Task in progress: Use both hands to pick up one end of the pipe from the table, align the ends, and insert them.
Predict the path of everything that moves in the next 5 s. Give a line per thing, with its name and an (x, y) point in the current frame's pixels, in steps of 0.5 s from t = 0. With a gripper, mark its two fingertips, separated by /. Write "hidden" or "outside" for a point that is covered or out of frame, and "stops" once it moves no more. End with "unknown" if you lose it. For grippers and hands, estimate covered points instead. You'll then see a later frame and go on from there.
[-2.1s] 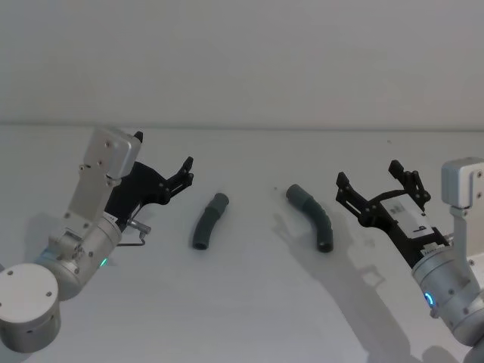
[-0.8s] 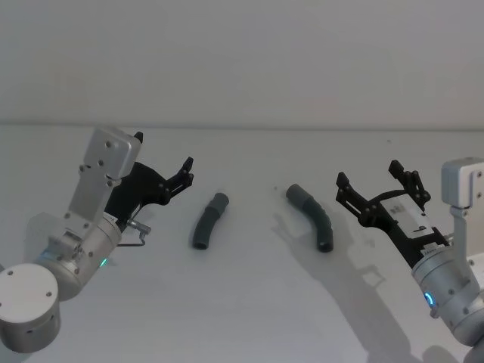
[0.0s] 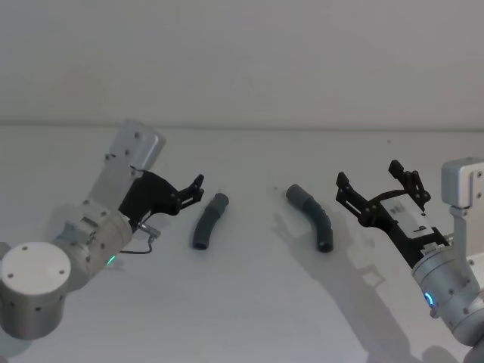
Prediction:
robot's left gripper: (156, 149)/(200, 177) (165, 166)/(207, 194) (173, 174)/(213, 202) (179, 179)/(218, 206) (184, 184)/(222, 210) (188, 189)/(226, 213) (197, 193)/(224, 209) (204, 197)/(218, 205) stops
robot's right gripper: (341, 177)/(392, 164) (341, 176)/(392, 164) (341, 176)/(392, 164) (341, 176)/(392, 164) (341, 176)/(392, 164) (341, 176)/(392, 164) (341, 176)/(392, 164) (341, 176)/(392, 164) (341, 176)/(392, 164) (337, 180)/(387, 166) (321, 193)/(366, 173)

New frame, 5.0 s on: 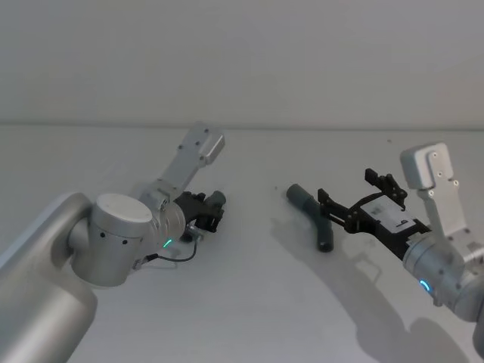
robot's right gripper: (321, 193)/(366, 173) (318, 196)/(359, 175) (310, 204)/(349, 181) (303, 214)/(339, 191) (298, 218)/(333, 195) (294, 223)/(328, 201) (293, 223)/(328, 203) (294, 222)/(329, 203) (297, 220)/(326, 205) (305, 216)/(319, 209) (308, 215)/(317, 210)

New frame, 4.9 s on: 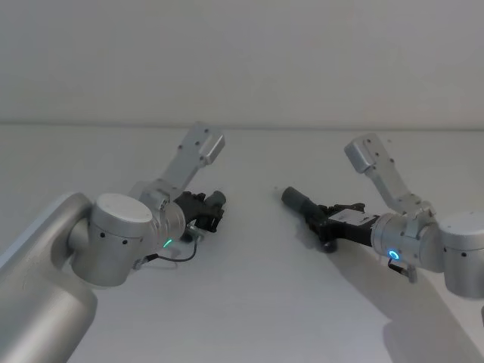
gray hose with white connector: (202, 214) (202, 214) (208, 197) (217, 180) (226, 171) (237, 171) (249, 180) (247, 196) (245, 205) (249, 212) (249, 213)
gray hose with wide socket: (313, 216) (313, 216) (315, 203) (329, 196) (345, 206) (351, 216) (350, 220) (351, 224) (349, 228) stops
robot's left gripper: (205, 198)/(218, 205) (205, 198)/(218, 205) (210, 185)/(223, 193) (220, 158)/(233, 169) (226, 153)/(238, 165) (239, 153)/(249, 167) (255, 165)/(263, 181) (251, 180)/(256, 198) (250, 191)/(255, 209) (254, 198)/(258, 216) (254, 199)/(258, 217)
robot's right gripper: (308, 215)/(317, 210) (307, 216)/(317, 211) (307, 207)/(317, 201) (323, 192)/(333, 184) (343, 209)/(351, 199) (348, 221)/(354, 209) (348, 225)/(353, 212) (348, 230)/(352, 216) (346, 234)/(350, 221) stops

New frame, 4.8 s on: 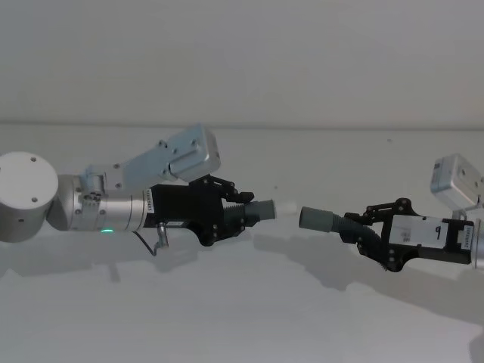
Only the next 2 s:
gray hose with white connector: (249, 213) (250, 215) (250, 216) (253, 223) (255, 231)
robot's left gripper: (254, 198)/(257, 217) (255, 200)/(259, 219) (255, 202)/(259, 220) (254, 200)/(258, 219) (260, 212)/(263, 231)
robot's right gripper: (342, 234)/(346, 220) (343, 231)/(347, 217) (341, 228)/(345, 215) (337, 229)/(341, 215) (334, 228)/(338, 214)

